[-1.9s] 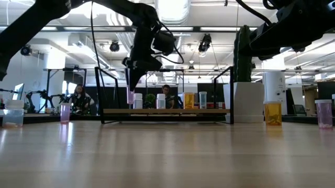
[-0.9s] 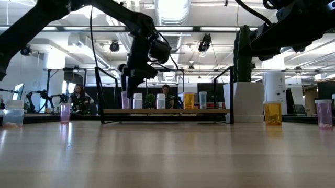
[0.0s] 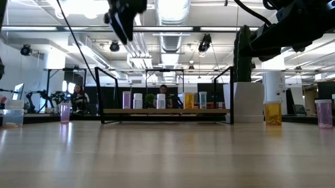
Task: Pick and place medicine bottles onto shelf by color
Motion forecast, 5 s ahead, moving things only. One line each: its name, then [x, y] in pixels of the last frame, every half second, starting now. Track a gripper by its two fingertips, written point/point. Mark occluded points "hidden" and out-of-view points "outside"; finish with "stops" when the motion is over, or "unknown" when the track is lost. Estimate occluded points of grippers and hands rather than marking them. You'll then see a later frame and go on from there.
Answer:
teal pill bottle: hidden hidden hidden hidden [12, 108] [72, 102] [131, 96] [156, 97] [158, 100] stops
robot's left gripper: [126, 44]/[131, 41] [61, 46]/[56, 37] outside outside [2, 91]/[1, 90] [129, 76]/[129, 75] [160, 82]/[162, 82] [152, 93]/[154, 94] [154, 93]/[158, 93] [139, 77]/[144, 77] [129, 56]/[132, 55]
robot's right gripper: [249, 48]/[240, 55] [249, 47]/[239, 54] [249, 47]/[239, 53] [249, 46]/[239, 53] [249, 46]/[239, 53] [246, 40]/[237, 47] [252, 54]/[242, 61] stops

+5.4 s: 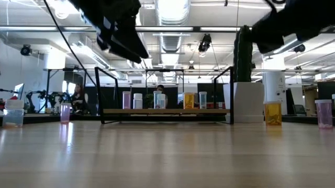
teal pill bottle: hidden hidden hidden hidden hidden [299, 99] [182, 77] [171, 96] [175, 98] [178, 100] [178, 100]
robot's left gripper: [142, 62]/[148, 57] [177, 72]/[183, 65] [218, 75]/[229, 69] [222, 69]/[234, 62] [222, 69]/[233, 63] [181, 90]/[189, 91] [144, 113]/[151, 116] stops
robot's right gripper: [254, 31]/[242, 40] outside/[274, 10] outside outside outside [291, 98]/[285, 98] [178, 73]/[179, 74] [167, 94]/[170, 94] [176, 100]/[178, 99] [175, 100]/[179, 99] [181, 89]/[186, 89]

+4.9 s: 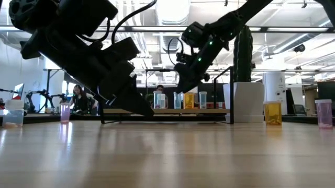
large amber pill bottle: [273, 113] [273, 113] [273, 113] [273, 113] [273, 113] [268, 106] [262, 98] [256, 89] [204, 68] [198, 86] [200, 89]
robot's left gripper: [144, 112]/[152, 114] [144, 113]/[152, 114] [146, 110]/[154, 111] [148, 109]/[156, 110] [148, 108]/[156, 109] stops
robot's right gripper: [178, 92]/[183, 91] [205, 74]/[209, 76] [267, 73]/[263, 80] [283, 96]/[288, 95] [269, 106]/[281, 103] [261, 111]/[272, 109] [263, 110]/[269, 112] [250, 84]/[253, 92] [198, 65]/[201, 70] [192, 86]/[197, 85] [200, 93]/[204, 92]

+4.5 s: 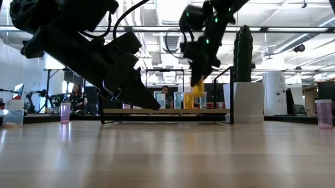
large amber pill bottle: [198, 86] [200, 89] [203, 93] [205, 96] [207, 98] stops
robot's left gripper: [150, 107]/[158, 107] [150, 107]/[158, 107] [150, 107]/[158, 107] [150, 107]/[158, 107] [150, 107]/[158, 107] [150, 106]/[158, 107] [150, 106]/[158, 107] [150, 106]/[158, 107] [150, 106]/[158, 107] [154, 102]/[162, 101] [154, 102]/[163, 101]
robot's right gripper: [192, 86]/[197, 85] [200, 93]/[204, 92] [200, 95]/[204, 93] [201, 94]/[202, 93] [204, 97]/[205, 96] [204, 96]/[206, 94] [194, 75]/[197, 76] [203, 55]/[199, 59] [333, 52]/[299, 63] outside [325, 88]/[326, 88]

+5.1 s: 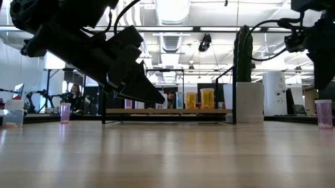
pink pill bottle: [324, 114] [323, 114] [322, 114] [308, 105] [259, 74] [213, 65] [194, 75] [203, 90] [207, 95] hidden hidden
robot's right gripper: [321, 88]/[323, 89] [328, 102]/[328, 100] [326, 103]/[326, 102] [319, 98]/[318, 98] [268, 65]/[267, 68] [188, 44]/[189, 46] [198, 68]/[200, 69] [204, 82]/[205, 82] [210, 90]/[210, 90] [209, 94]/[209, 94] [209, 94]/[209, 94]

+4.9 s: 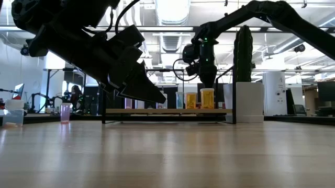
robot's left gripper: [155, 101]/[164, 100] [155, 101]/[164, 100] [156, 100]/[164, 100] [155, 101]/[163, 101] [155, 102]/[163, 101] [155, 101]/[163, 101] [156, 100]/[164, 99] [157, 99]/[165, 98] [157, 99]/[166, 98] [160, 100]/[169, 98] [161, 99]/[171, 97]
robot's right gripper: [209, 94]/[209, 94] [209, 93]/[209, 93] [201, 82]/[202, 82] [182, 65]/[184, 66] [166, 28]/[166, 28] outside outside outside outside outside outside

